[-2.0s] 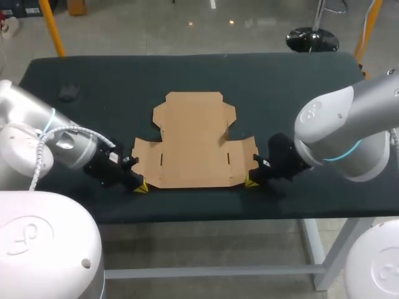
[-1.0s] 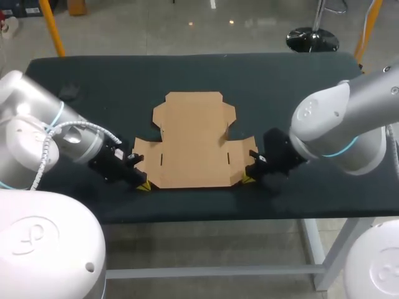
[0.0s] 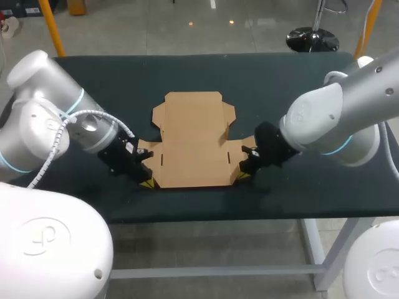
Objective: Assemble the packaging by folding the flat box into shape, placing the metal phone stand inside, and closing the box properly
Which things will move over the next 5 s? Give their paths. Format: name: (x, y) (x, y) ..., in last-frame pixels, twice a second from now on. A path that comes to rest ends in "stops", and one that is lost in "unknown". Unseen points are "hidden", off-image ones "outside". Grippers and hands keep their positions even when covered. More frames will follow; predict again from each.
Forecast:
robot's left gripper: (149, 182) (152, 180) (156, 180) (159, 181) (164, 181) (168, 182) (169, 185) (170, 186) (170, 186) (169, 186) (170, 180)
robot's right gripper: (242, 174) (241, 173) (238, 172) (236, 173) (235, 173) (234, 175) (233, 176) (232, 179) (229, 181) (227, 185) (228, 177)

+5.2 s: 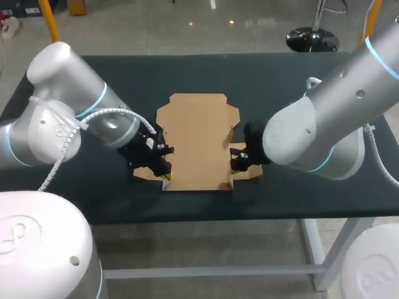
robot's left gripper: (168, 175) (160, 162) (148, 150) (147, 149) (148, 128) (145, 109) (141, 101) (139, 101) (138, 103) (134, 104) (130, 104)
robot's right gripper: (234, 171) (247, 154) (258, 135) (261, 133) (268, 119) (265, 112) (257, 108) (251, 110) (246, 111) (241, 113) (235, 112)

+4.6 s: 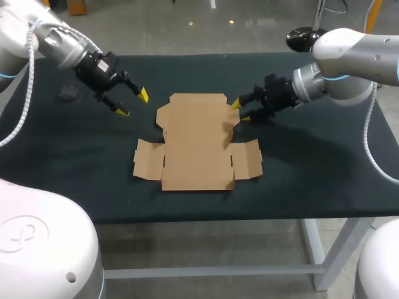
brown cardboard box blank: (198, 145) (196, 145) (195, 144) (195, 140) (195, 135) (196, 132) (197, 126) (196, 122) (194, 118) (192, 116) (191, 114)
robot's left gripper: (134, 104) (130, 103) (128, 102) (127, 103) (129, 102) (130, 103) (131, 95) (136, 90) (137, 92) (148, 88) (157, 85)
robot's right gripper: (240, 113) (233, 112) (229, 111) (226, 107) (228, 99) (230, 99) (234, 89) (235, 85) (234, 81) stops

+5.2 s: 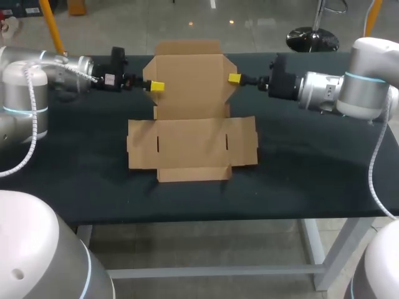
brown cardboard box blank: (191, 113) (190, 111) (190, 110) (189, 108) (187, 105) (190, 98) (193, 92) (194, 91) (194, 89) (195, 87) (198, 85)
robot's left gripper: (159, 84) (166, 83) (168, 81) (168, 81) (166, 78) (167, 73) (171, 66) (171, 65) (172, 65) (172, 60) (174, 60)
robot's right gripper: (234, 79) (233, 77) (232, 77) (232, 77) (235, 75) (249, 77) (263, 88) (267, 93) (262, 94) (271, 113) (277, 126)

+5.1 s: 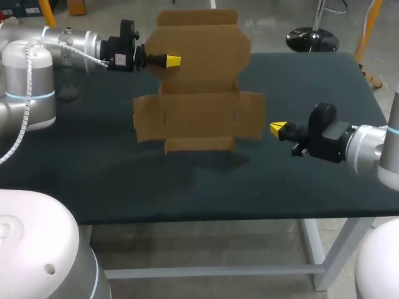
brown cardboard box blank: (199, 84) (197, 83) (196, 89) (195, 91) (194, 94) stops
robot's left gripper: (175, 59) (174, 60) (171, 65) (172, 70) (172, 74) stops
robot's right gripper: (277, 127) (272, 134) (264, 138) (251, 140) (239, 141) (231, 141) (219, 142) (206, 146) (204, 153) stops

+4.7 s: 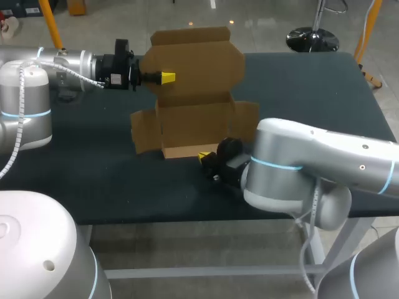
brown cardboard box blank: (194, 95) (194, 95) (194, 95) (194, 95) (194, 95) (194, 96) (195, 100) (196, 105) (197, 109) (197, 112) (197, 112)
robot's left gripper: (169, 76) (169, 76) (169, 76) (169, 76) (169, 76) (170, 77) (171, 84) (173, 96) (174, 103) (173, 108) (174, 107)

